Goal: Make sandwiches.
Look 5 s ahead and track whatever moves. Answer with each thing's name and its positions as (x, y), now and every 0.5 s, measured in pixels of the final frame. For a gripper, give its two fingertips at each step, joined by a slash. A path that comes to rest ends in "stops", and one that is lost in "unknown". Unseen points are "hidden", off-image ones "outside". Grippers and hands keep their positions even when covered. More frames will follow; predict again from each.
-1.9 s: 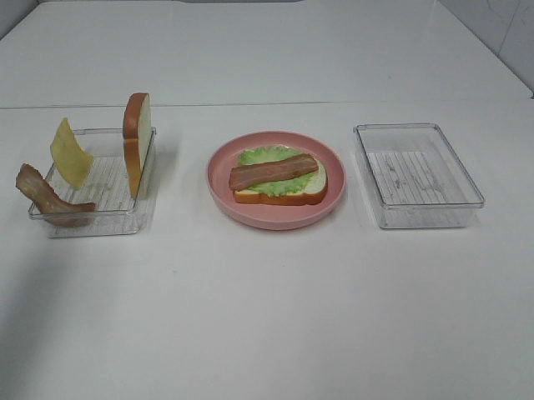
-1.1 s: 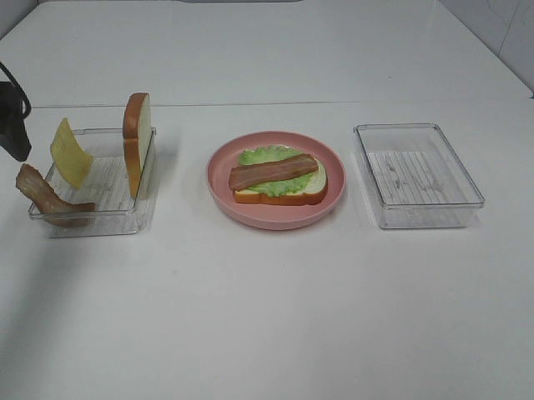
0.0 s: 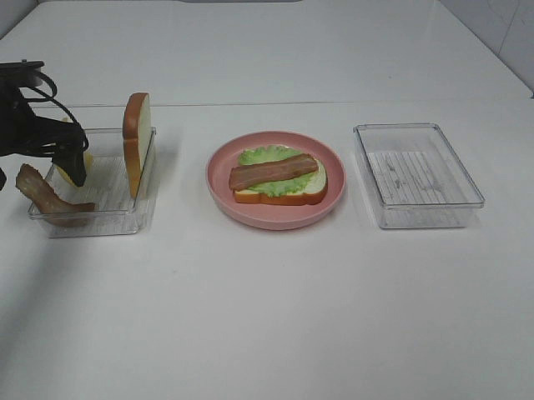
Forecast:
bacon strip: (52, 202) (52, 202) (52, 202) (53, 203) (48, 187) (69, 112) (181, 29) (305, 90) (312, 148) (300, 163) (286, 172)
black robot gripper: (0, 190)/(80, 186) (0, 186)/(72, 187) (15, 181)/(59, 183) (33, 177)/(44, 177) (28, 160)/(36, 161) (18, 107)/(26, 107) outside (304, 71)/(313, 68) (307, 124)/(316, 122) (275, 144)/(307, 135) (239, 158)/(297, 142)

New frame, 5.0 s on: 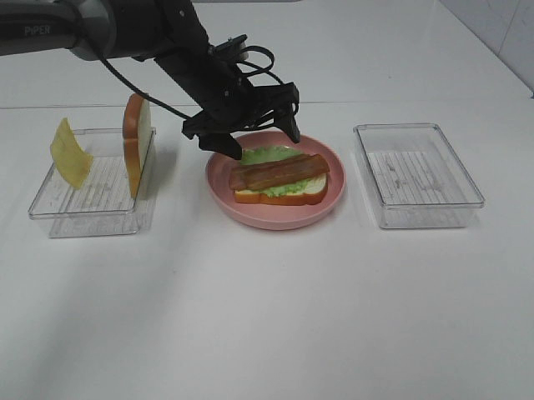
yellow cheese slice: (70, 155) (70, 155) (70, 155) (70, 155) (70, 155) (70, 155) (70, 155) (70, 155) (69, 151) (63, 125) (113, 34)
black robot gripper: (239, 158)/(297, 142) (231, 101)/(294, 89) (224, 44)/(290, 35) (190, 7)/(260, 0) (0, 58)/(51, 56) (0, 90)/(45, 87) (18, 114)/(56, 111) (38, 137)/(69, 133) (57, 139)/(65, 140) (50, 114)/(58, 116) outside

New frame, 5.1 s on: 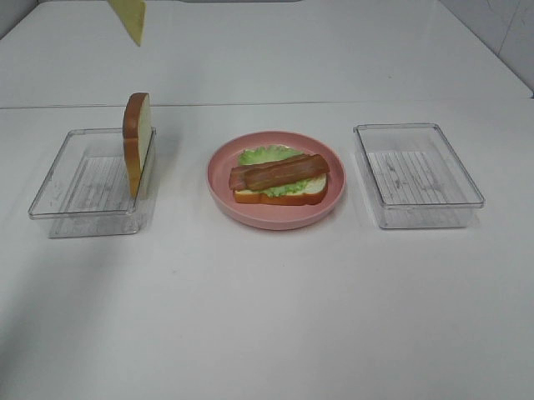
yellow cheese slice: (128, 8) (192, 55) (256, 101) (315, 145) (297, 156) (290, 161) (284, 166) stops
black robot gripper: outside outside outside (307, 134)/(315, 133) (279, 147)/(287, 147) (261, 137)/(288, 137) (238, 109)/(305, 107) (221, 41)/(299, 38) outside (84, 77)/(166, 78) (99, 122)/(176, 123)

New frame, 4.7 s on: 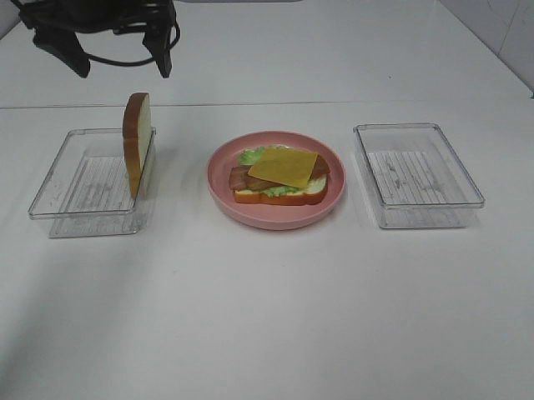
white bread slice: (137, 143) (137, 143) (137, 143) (163, 111) (188, 79) (243, 78) (287, 112) (291, 137) (279, 151) (270, 156) (269, 157)
black robot gripper: (84, 77)/(166, 78) (103, 131)/(176, 132) (116, 138)/(155, 139) (137, 103)/(171, 105) (158, 69)/(187, 70) (209, 68)/(234, 68) (255, 104)/(279, 104) (260, 130)/(283, 130) (235, 153)/(281, 140) (206, 135)/(271, 121) (142, 102)/(205, 91)

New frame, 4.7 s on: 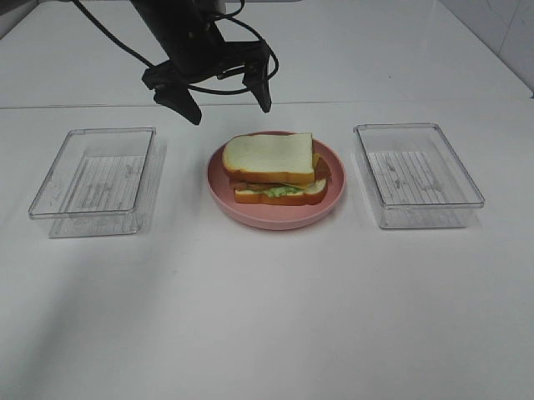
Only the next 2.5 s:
black robot gripper: (197, 124)/(267, 112) (115, 90)/(175, 81) (33, 57)/(82, 51) outside outside outside

